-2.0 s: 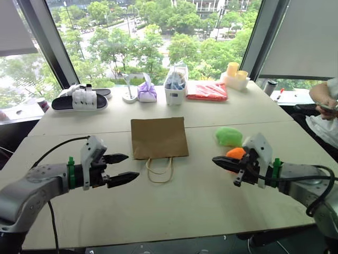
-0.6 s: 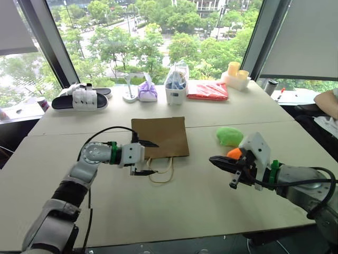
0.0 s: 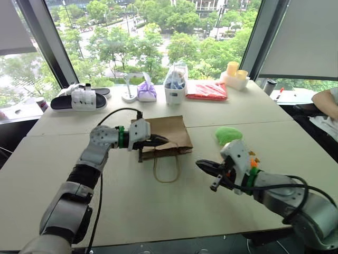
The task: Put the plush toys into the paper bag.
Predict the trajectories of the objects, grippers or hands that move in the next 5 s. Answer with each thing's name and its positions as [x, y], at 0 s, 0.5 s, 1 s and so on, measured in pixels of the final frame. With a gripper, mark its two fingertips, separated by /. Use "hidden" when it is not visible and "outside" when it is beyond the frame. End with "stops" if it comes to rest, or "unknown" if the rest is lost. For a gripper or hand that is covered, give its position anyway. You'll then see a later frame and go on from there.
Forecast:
brown paper bag: [164, 138] [161, 149] [161, 138] [165, 147] [166, 148] [166, 147] [165, 147] [165, 147] [161, 148] [163, 147] [164, 147]
orange plush toy: [238, 160] [238, 160] [238, 160] [238, 160] [238, 159] [234, 157] [219, 141] [175, 149] [166, 149] stops
left gripper: [169, 141]/[168, 140] [184, 131]/[183, 129] [164, 78]/[162, 77] [181, 110]/[180, 108] [181, 111]/[179, 110] [181, 110]/[179, 108] [178, 109]/[176, 108] [181, 104]/[180, 103] [181, 99]/[179, 98] [177, 98]/[175, 97] [174, 98]/[172, 97]
right gripper: [195, 163]/[197, 161] [158, 177]/[155, 158] [168, 161]/[165, 149] [199, 139]/[201, 138] [226, 158]/[241, 150] [227, 161]/[237, 152] [213, 146]/[224, 135] [171, 154]/[176, 140] [165, 155]/[164, 139] [204, 133]/[218, 123] [218, 134]/[229, 123]

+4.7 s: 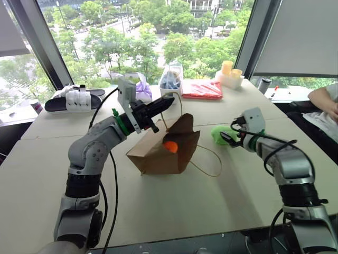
brown paper bag: [164, 147] [164, 147] [164, 146] [164, 146] [162, 145] [162, 144] [158, 143] [161, 139] [171, 131] [177, 141] [178, 140]
orange plush toy: [166, 149] [167, 150] [167, 150] [167, 150] [166, 149] [163, 150] [160, 148] [160, 148] hidden hidden hidden
green plush toy: [226, 136] [224, 133] [211, 134] [184, 141] [176, 138] [172, 139] [169, 139] [170, 135] [176, 121] hidden [184, 134]
left gripper: [175, 98]/[173, 97] [173, 98]/[172, 97] [172, 97]/[171, 96] [172, 95]/[170, 94] [168, 93]/[167, 92] [164, 91]/[163, 90] [162, 89]/[161, 88] [161, 86]/[159, 85] [159, 84]/[157, 83] [167, 107]/[164, 104] [157, 121]/[146, 113]
right gripper: [220, 132]/[233, 121] [217, 136]/[226, 123] [207, 139]/[212, 127] [183, 143]/[190, 132] [190, 137]/[203, 127] [200, 140]/[218, 130] [198, 162]/[212, 159] [194, 155]/[197, 154] [200, 117]/[203, 116] [197, 125]/[202, 123] [202, 121]/[218, 119]

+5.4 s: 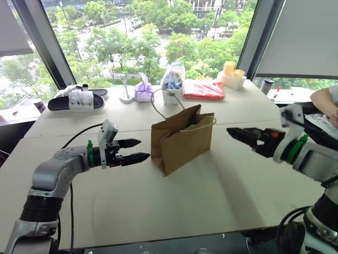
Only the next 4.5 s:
brown paper bag: [181, 140] [179, 141] [178, 140] [178, 139] [181, 139] [185, 137] [186, 137] [190, 140] [189, 148] [187, 149]
left gripper: [151, 155]/[142, 141] [166, 152]/[157, 137] [171, 155]/[162, 139] [172, 147]/[162, 136] [172, 138]/[170, 136] [175, 128]/[173, 126] [176, 127]/[175, 125] [176, 128]/[174, 126] [171, 139]/[169, 138] [149, 154]/[148, 144]
right gripper: [226, 129]/[243, 129] [189, 145]/[194, 144] [180, 148]/[182, 146] [181, 147]/[183, 146] [199, 145]/[201, 144] [236, 141]/[238, 140] [247, 138]/[249, 137] [245, 136]/[247, 135] [247, 136]/[249, 135] [240, 141]/[242, 140]

